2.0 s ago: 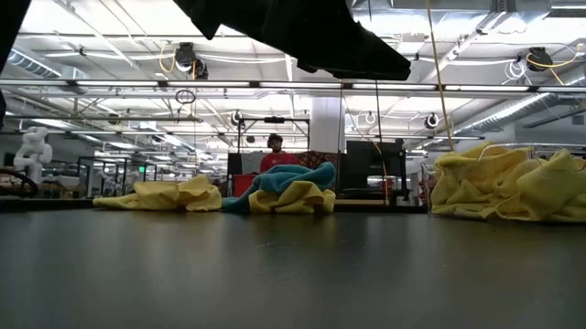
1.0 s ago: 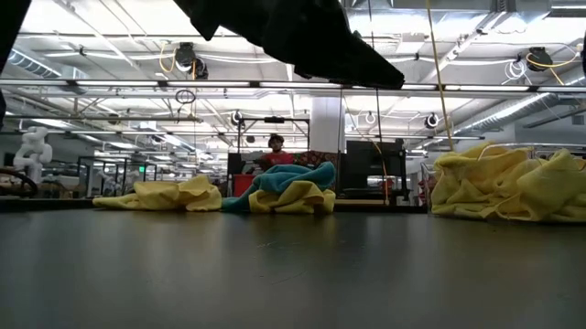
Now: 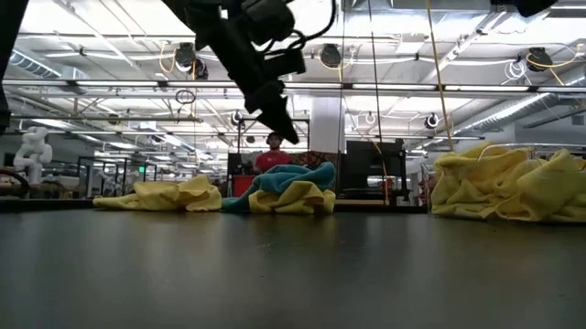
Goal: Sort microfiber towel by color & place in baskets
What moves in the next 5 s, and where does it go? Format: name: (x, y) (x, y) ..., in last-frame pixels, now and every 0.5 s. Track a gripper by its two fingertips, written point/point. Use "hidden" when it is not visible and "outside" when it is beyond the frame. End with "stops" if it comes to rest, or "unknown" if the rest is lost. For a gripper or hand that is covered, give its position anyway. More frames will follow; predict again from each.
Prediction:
teal microfiber towel: (284, 185) (284, 185) (284, 185) (285, 180) (288, 159) (315, 123) (325, 83) (314, 67) (376, 47) (485, 17) hidden
robot's left gripper: (298, 126)/(298, 130) (271, 152)/(275, 155) (267, 173)/(271, 176) (266, 176)/(266, 176) (275, 132)/(275, 132) (304, 57)/(304, 57) (328, 1)/(328, 1) outside outside (316, 2)/outside (320, 61)/(304, 51)
robot's right gripper: outside (463, 39)/(454, 42) (440, 65)/(433, 69) (429, 67)/(425, 73) (428, 65)/(424, 71) (386, 46)/(390, 51) (352, 64)/(360, 68) (314, 50)/(318, 61) (320, 43)/(320, 43) outside outside

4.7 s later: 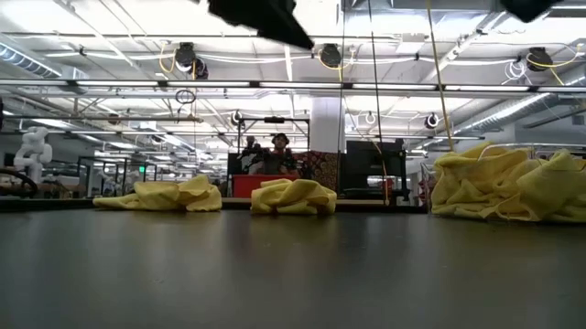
robot's left gripper: (315, 22)/(299, 9) (324, 82)/(308, 75) (330, 87)/(316, 81) (338, 82)/(327, 76) (338, 82)/(327, 75) (337, 82)/(327, 75) (337, 82)/(327, 75) (336, 85)/(327, 83) (302, 117)/(300, 125) (284, 138)/(286, 140) (272, 176)/(278, 182)
robot's right gripper: outside outside outside outside outside outside outside outside outside outside/(501, 2) (462, 29)/(453, 40)

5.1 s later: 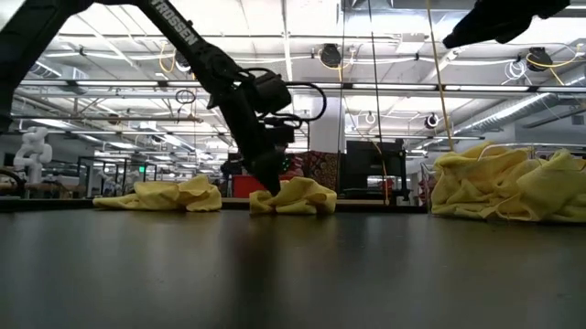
yellow microfiber towel: (293, 197) (293, 196) (293, 150) (312, 115) (287, 116) (296, 83) (356, 82) (426, 89) (462, 84) (487, 90) (491, 122)
robot's left gripper: (270, 180)/(277, 186) (276, 175)/(277, 175) (297, 61)/(297, 61) outside outside outside (323, 57)/(322, 57) (357, 50)/(358, 49) (348, 65)/(345, 57) stops
robot's right gripper: (455, 35)/(447, 45) (433, 55)/(429, 62) (389, 46)/(390, 53) (339, 80)/(353, 84) (308, 111)/(317, 115) (318, 84)/(318, 84) (372, 12)/(372, 12) (426, 31)/(426, 31) (469, 26)/(469, 26) (482, 31)/(482, 31) (490, 76)/(490, 76)

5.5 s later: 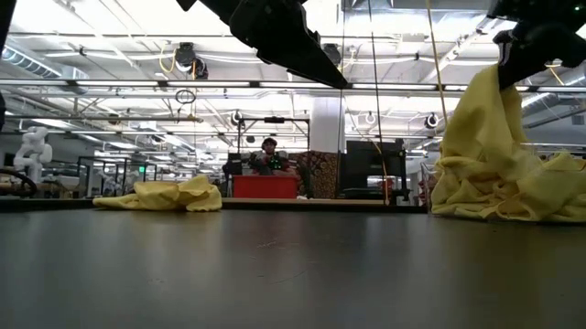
yellow microfiber towel: (484, 130) (482, 132) (482, 142) (483, 155) (484, 165) (487, 158) (489, 151) stops
robot's left gripper: (347, 66)/(342, 59) (346, 66)/(342, 59) (349, 63)/(345, 56) (347, 62)/(346, 47) (339, 74)/(339, 62) (339, 74)/(339, 63) (334, 79)/(334, 69) (328, 86)/(326, 77) (271, 124)/(266, 134) (211, 158)/(211, 170) (187, 177)/(194, 186)
robot's right gripper: (481, 94)/(481, 94) (480, 103)/(480, 103) (480, 121)/(480, 121) (483, 146)/(483, 146) (496, 181)/(496, 181) (505, 195)/(505, 195) (504, 153)/(499, 152) (473, 92)/(473, 100) (413, 44)/(409, 61) (403, 64)/(393, 81) (415, 104)/(398, 118)

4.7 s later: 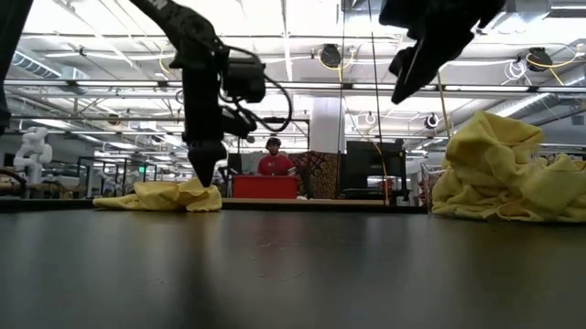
yellow microfiber towel: (167, 196) (170, 197) (173, 198) (230, 191) (290, 161) (293, 145) (290, 124) (295, 96) (336, 54) (426, 44) (494, 70)
robot's left gripper: (202, 163)/(205, 175) (187, 190)/(197, 195) (195, 202)/(195, 202) (246, 171)/(247, 171) (283, 95)/(282, 95) (298, 36)/(298, 36) (304, 6)/(303, 6) outside outside (369, 35)/(376, 33) (387, 23)/outside
robot's right gripper: (408, 85)/(395, 101) (412, 99)/(395, 114) (384, 81)/(372, 97) (351, 78)/(352, 88) (325, 99)/(327, 106) (304, 95)/(303, 108) (270, 110)/(271, 125) (276, 121)/(276, 124) (326, 32)/(326, 32) (394, 15)/(394, 15) (465, 63)/(465, 63)

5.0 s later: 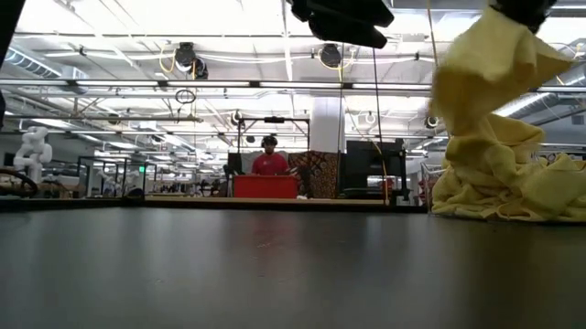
yellow microfiber towel: (490, 149) (490, 149) (490, 149) (489, 150) (487, 153) (483, 162) (479, 175) (480, 170) (481, 165) stops
yellow microfiber towel: (494, 70) (502, 81) (511, 91) (517, 111) (520, 132) (511, 151) (504, 167) (505, 154) (506, 142) (507, 132) (513, 130)
robot's left gripper: (387, 23)/outside (384, 29)/outside (378, 47)/(373, 20) (387, 35)/(386, 6) (387, 35)/(386, 5) (387, 35)/(385, 6) (386, 35)/(385, 6) (387, 35)/(385, 6) (378, 46)/(373, 20) stops
robot's right gripper: (465, 63)/(465, 63) (496, 71)/(496, 71) (504, 66)/(504, 66) (514, 116)/(514, 116) (499, 131)/(499, 131) (484, 162)/(484, 162) (481, 201)/(481, 201) (482, 205)/(482, 205) (474, 177)/(485, 179) (485, 134)/(501, 137) (542, 131)/(556, 133)

